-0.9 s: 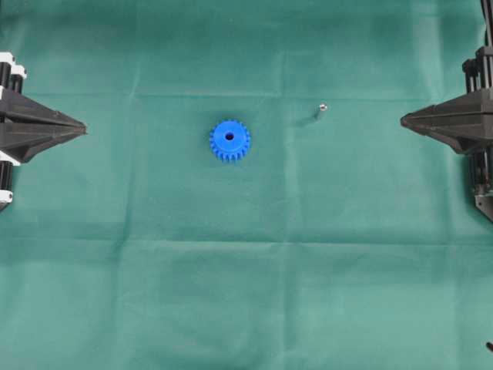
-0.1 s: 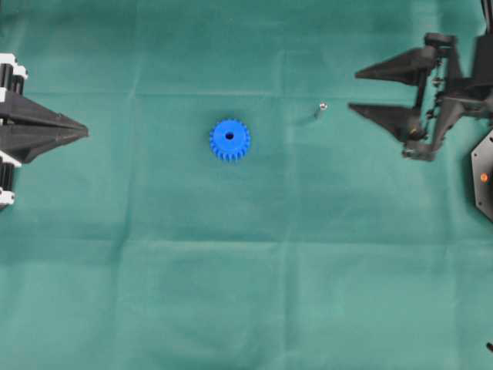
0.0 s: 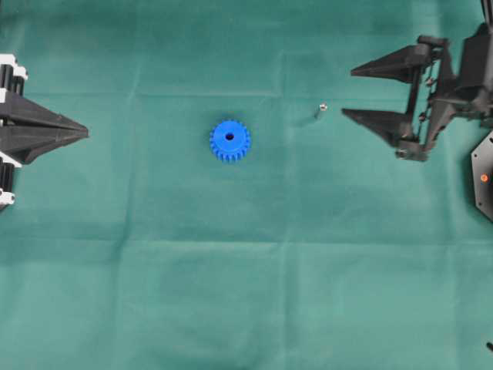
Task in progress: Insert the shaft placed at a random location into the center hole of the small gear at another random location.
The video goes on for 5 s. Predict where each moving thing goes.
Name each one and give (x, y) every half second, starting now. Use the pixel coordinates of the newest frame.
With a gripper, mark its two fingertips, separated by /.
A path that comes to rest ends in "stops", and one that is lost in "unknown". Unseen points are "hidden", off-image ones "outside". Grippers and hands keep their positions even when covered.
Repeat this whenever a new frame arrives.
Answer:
small metal shaft: (320, 111) (320, 111) (320, 111) (318, 110) (315, 106) (319, 98) (291, 99) (252, 111) (227, 119) (226, 121) (226, 123)
robot's right gripper: (336, 115)/(347, 65) (318, 114)/(332, 74) (312, 117)/(325, 81) (316, 104)/(318, 98) (309, 102)/(311, 96) (314, 93)/(316, 86) (283, 98)/(285, 91) (229, 114)/(230, 107) (217, 117)/(219, 110) stops

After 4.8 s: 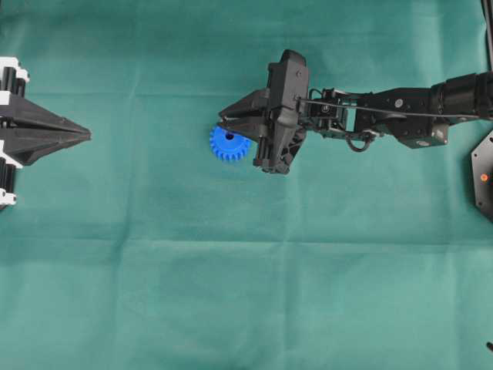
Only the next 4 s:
small metal shaft: (225, 123) (227, 123) (229, 123) (227, 124) (226, 125) (228, 130) (230, 134) stops
robot's right gripper: (215, 122)/(216, 115) (216, 115)/(218, 108) (219, 125)/(220, 118) (217, 124)/(218, 117) (216, 124)/(217, 117) (219, 132)/(220, 125) (221, 136)/(223, 129) (219, 150)/(225, 114) (220, 142)/(226, 106)

